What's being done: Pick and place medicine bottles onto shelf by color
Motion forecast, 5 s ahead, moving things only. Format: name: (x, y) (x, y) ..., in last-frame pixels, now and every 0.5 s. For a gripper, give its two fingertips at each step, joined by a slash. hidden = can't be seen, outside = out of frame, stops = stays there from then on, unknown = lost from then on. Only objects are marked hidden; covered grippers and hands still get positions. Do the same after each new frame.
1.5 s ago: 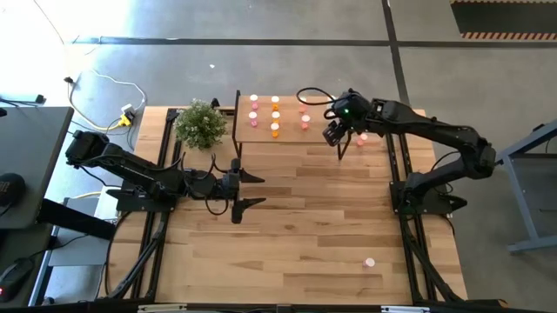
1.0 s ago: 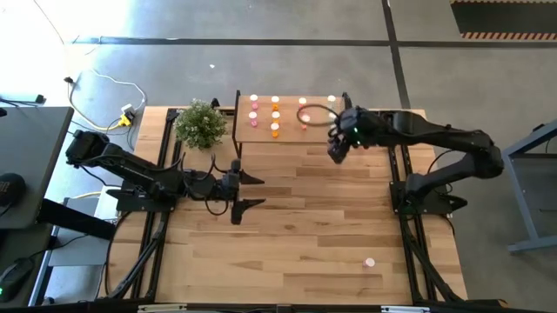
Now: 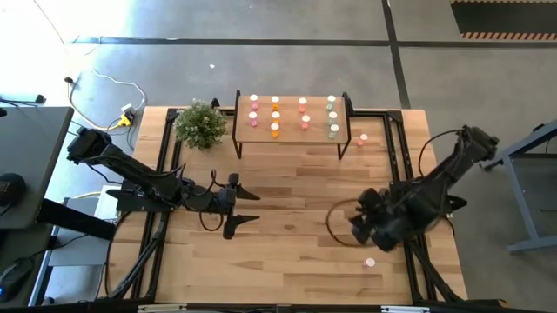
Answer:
robot's right gripper: (348, 217)/(355, 208) (367, 253)/(370, 241) (381, 265)/(383, 254) (376, 274)/(379, 263) (374, 275)/(379, 265) (367, 271)/(371, 262) (368, 271)/(372, 263) (363, 270)/(369, 259) (360, 266)/(366, 256) stops

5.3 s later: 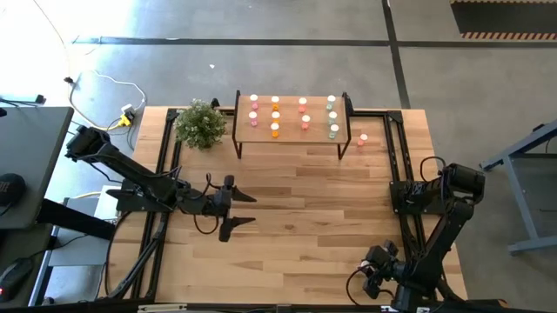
pink medicine bottle: (364, 264) (348, 260) (329, 254) (308, 242) (292, 226) (285, 214) (285, 210) (285, 207) (284, 204) stops
robot's left gripper: (257, 202)/(256, 219) (254, 200)/(253, 218) (254, 203)/(253, 221) (262, 207)/(261, 224) (273, 208)/(270, 225) (284, 206)/(281, 222) (285, 202)/(281, 218) (286, 196)/(283, 211) (286, 198)/(283, 211) (285, 200)/(283, 209) (285, 202)/(283, 208)
robot's right gripper: (359, 267)/(362, 262) (343, 262)/(346, 256) (321, 253)/(324, 246) (300, 239)/(302, 231) (289, 230)/(288, 222) (285, 221)/(284, 213) (282, 215)/(281, 207) (280, 211)/(279, 203) (280, 210)/(278, 203) stops

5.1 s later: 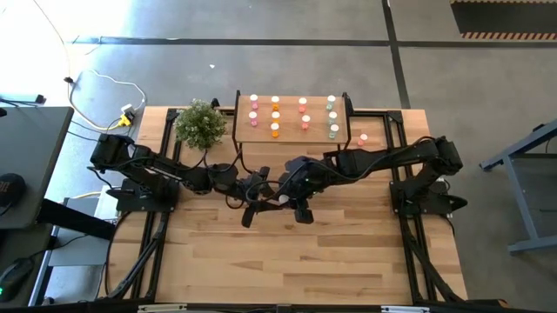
pink medicine bottle: (284, 201) (283, 200) (283, 200) (277, 191) (271, 180) (264, 170) (249, 151) (249, 137) (252, 136) stops
robot's left gripper: (285, 202)/(283, 208) (285, 202)/(283, 208) (285, 202)/(283, 208) (285, 200)/(284, 206) (285, 189)/(285, 196) (267, 169)/(269, 175) (250, 150)/(253, 155) (250, 138)/(253, 142) (252, 136)/(255, 140) (253, 134)/(256, 138) (252, 131)/(256, 135)
robot's right gripper: (279, 206)/(278, 199) (279, 206)/(278, 198) (278, 206)/(276, 192) (276, 197)/(275, 182) (281, 192)/(279, 177) (293, 192)/(291, 175) (295, 170)/(298, 153) (308, 164)/(312, 148) (308, 166)/(313, 151) stops

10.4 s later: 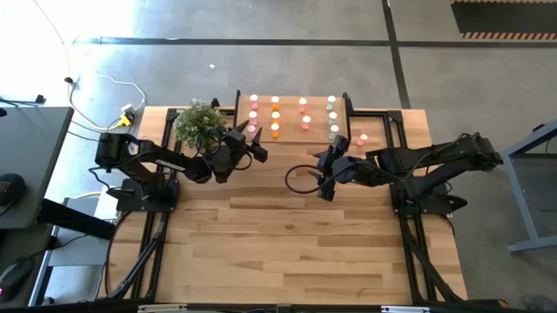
robot's left gripper: (250, 121)/(262, 127) (248, 118)/(261, 125) (248, 134)/(259, 145) (248, 160)/(256, 173) (247, 180)/(253, 196) (247, 200)/(249, 217) (246, 207)/(247, 223) (242, 201)/(244, 218) stops
robot's right gripper: (308, 171)/(313, 156) (308, 171)/(313, 157) (313, 172)/(319, 158) (333, 165)/(341, 153) (351, 158)/(361, 148) (358, 160)/(369, 151) (363, 154)/(374, 147) (369, 144)/(380, 137) (375, 135)/(387, 128) (376, 121)/(389, 116) (378, 123)/(389, 118)

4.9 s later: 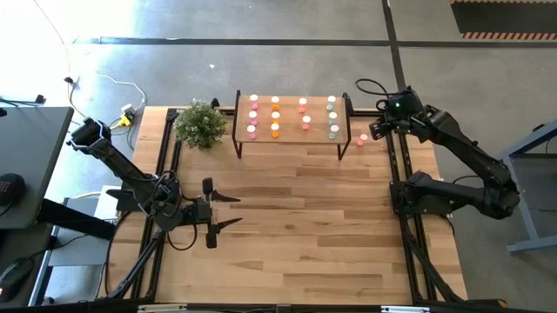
robot's right gripper: (377, 122)/(389, 118) (377, 135)/(388, 131) (371, 130)/(383, 129) (368, 131)/(378, 134) (363, 134)/(374, 136) (360, 135)/(371, 137) (358, 137)/(368, 139) (359, 137)/(368, 138) (360, 138)/(367, 138) stops

